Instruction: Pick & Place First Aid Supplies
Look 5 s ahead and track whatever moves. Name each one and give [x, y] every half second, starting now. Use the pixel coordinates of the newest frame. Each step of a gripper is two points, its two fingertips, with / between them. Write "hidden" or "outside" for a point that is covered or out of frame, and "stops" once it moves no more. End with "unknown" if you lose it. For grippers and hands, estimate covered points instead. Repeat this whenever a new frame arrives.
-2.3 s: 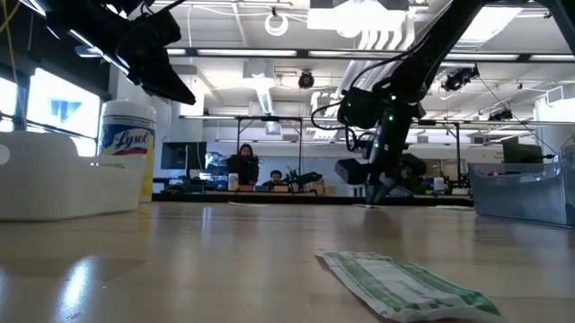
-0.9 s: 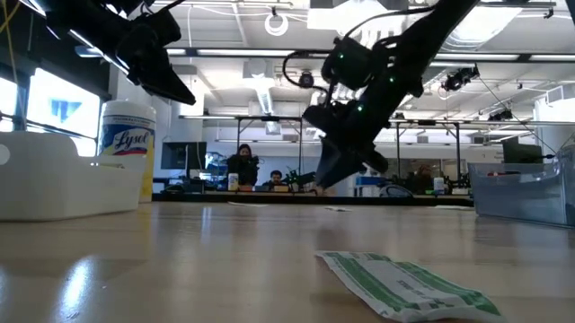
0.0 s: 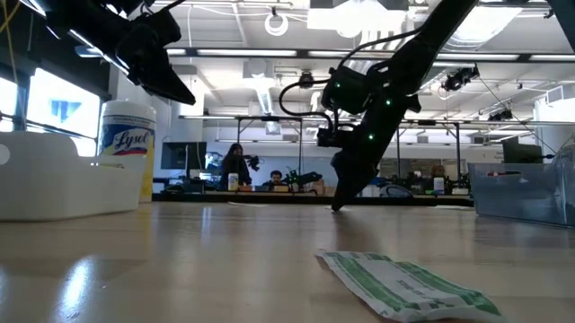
small beige bandage packet: [338, 209] [338, 208] [336, 207] [307, 190] [278, 169] [265, 155] [256, 142] [251, 138] [247, 135] [201, 87] hidden
robot's left gripper: [194, 99]/[193, 96] [194, 99]/[193, 96] [194, 99]/[193, 96] [200, 93]/[197, 90] [226, 109]/[221, 105] [255, 117]/[248, 117] [263, 128]/[253, 130] [256, 136]/[255, 137] [255, 135]/[254, 135] [206, 88]/[206, 88] [117, 129]/[117, 129]
robot's right gripper: [335, 213]/[336, 211] [340, 223]/[342, 222] [337, 221]/[337, 221] [313, 176]/[313, 176] [283, 141]/[283, 141] [275, 130]/[275, 130] [267, 116]/[267, 116] [265, 113]/[265, 113] [263, 89]/[264, 93] [275, 18]/[278, 29] [278, 18]/[280, 31]

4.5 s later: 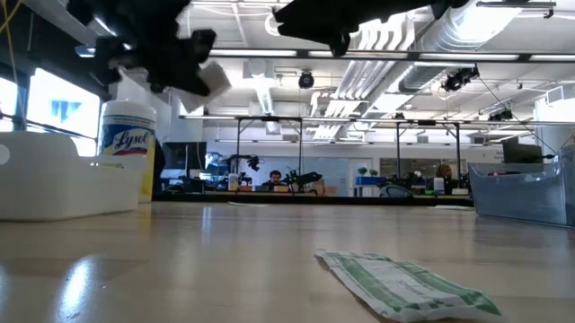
robot's left gripper: [206, 88]/[206, 88] [117, 129]/[117, 129] [89, 162]/[89, 162] [98, 173]/[98, 173] [111, 183]/[111, 183] [125, 179]/[116, 182] [122, 178]/[105, 182] [131, 160]/[114, 165] [140, 121]/[123, 125] [176, 91]/[166, 90] [186, 82]/[181, 76]
robot's right gripper: [275, 18]/[278, 29] [278, 18]/[280, 31] [285, 13]/[287, 27] [286, 9]/[289, 23] [286, 7]/[289, 22] [286, 13]/[289, 25] [286, 13]/[289, 25] [285, 13]/[289, 26] [291, 28]/[289, 45] [312, 69]/[303, 99] [325, 225]/[318, 223]

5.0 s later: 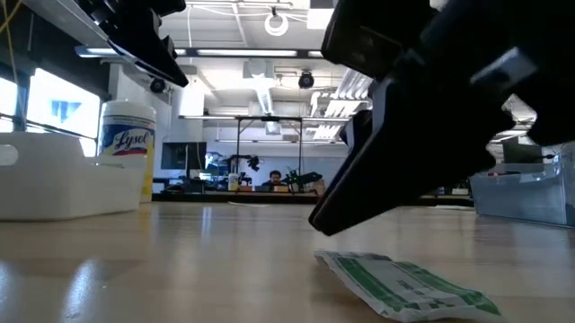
green and white bandage packet: [402, 284] [388, 280] [348, 247] [307, 214] [280, 179] [271, 144] [264, 130] [256, 121] stops
robot's left gripper: [186, 82]/[181, 76] [204, 68]/[200, 61] [205, 87]/[201, 81] [213, 66]/[210, 58] [226, 88]/[221, 82] [241, 89]/[233, 75] [257, 101]/[249, 89] [259, 92]/[247, 78] [256, 112]/[241, 97] [272, 111]/[262, 95] [267, 105]/[267, 104]
robot's right gripper: [325, 225]/[318, 223] [325, 254]/[321, 244] [313, 253]/[313, 251] [300, 207]/[300, 207] [285, 134]/[285, 134] [277, 92]/[277, 92] [273, 86]/[273, 86] [266, 76]/[266, 76] stops

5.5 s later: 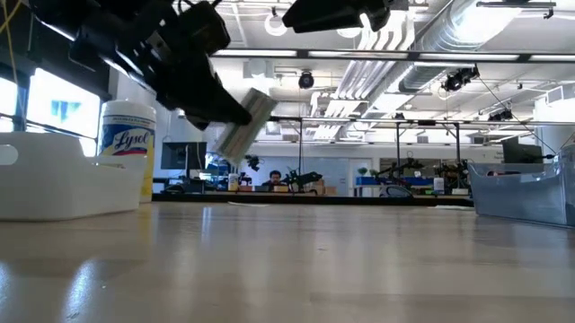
green and white bandage packet: [245, 127] [149, 104] [114, 134] hidden [108, 165] [112, 160] [115, 158] hidden hidden hidden hidden
robot's left gripper: [250, 121]/[250, 121] [154, 101]/[154, 101] [119, 128]/[119, 128] [106, 169]/[106, 169] [109, 170]/[109, 170] [122, 152]/[122, 152] [123, 155]/[123, 155] [134, 170]/[134, 170] [129, 176]/[135, 172] [133, 168]/[140, 164] [115, 112]/[116, 110]
robot's right gripper: [286, 23]/[294, 29] [289, 34]/[298, 41] [285, 29]/[294, 38] [285, 29]/[294, 38] [284, 27]/[292, 37] [283, 26]/[292, 37] [283, 26]/[292, 37] [283, 25]/[291, 37] [282, 24]/[290, 36] [282, 24]/[290, 36] [284, 31]/[292, 45]

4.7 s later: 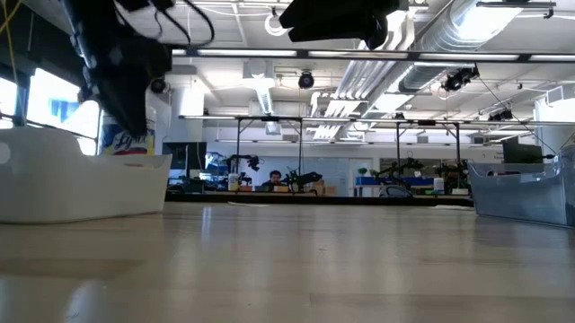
robot's left gripper: [139, 132]/[143, 130] [106, 127]/[106, 126] [118, 172]/[113, 173] [134, 184]/[128, 187] [122, 189]/[113, 191] [130, 196]/[121, 200] [141, 183]/[134, 187] [118, 174]/[111, 178] [102, 195]/[93, 198] [93, 183]/[84, 184] [104, 202]/[95, 204]
robot's right gripper: [283, 22]/[291, 35] [264, 38]/[272, 52] [250, 65]/[257, 74] [251, 71]/[257, 79] [253, 75]/[258, 82] [253, 76]/[259, 83] [253, 76]/[259, 83] [253, 77]/[259, 84] [253, 77]/[259, 84] [254, 78]/[260, 85] [256, 81]/[261, 88]

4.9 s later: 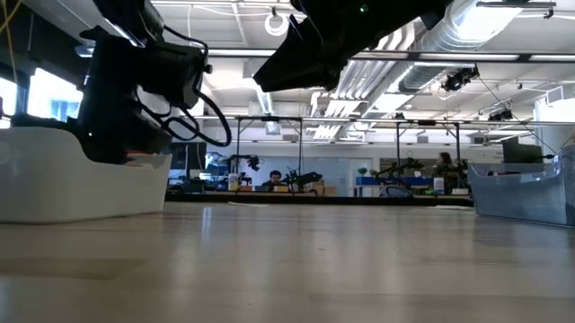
white plastic bin: [75, 179] [84, 179] [92, 179] [96, 179] [93, 179] [87, 179] [74, 179] stops
robot's left gripper: [92, 200]/[82, 201] [118, 200]/[109, 202] [141, 201]/[133, 202] [141, 193]/[134, 195] [100, 183]/[92, 186] [81, 170]/[72, 171] [33, 166]/[22, 167] [20, 151]/[9, 152] outside outside outside
robot's right gripper: [256, 81]/[261, 88] [257, 85]/[263, 91] [235, 148]/[241, 151] [235, 150]/[241, 152] [236, 149]/[242, 152] [236, 150]/[242, 153] [238, 153]/[245, 156] [239, 154]/[246, 157] [240, 155]/[248, 159] [237, 115]/[245, 121] [236, 77]/[242, 82]

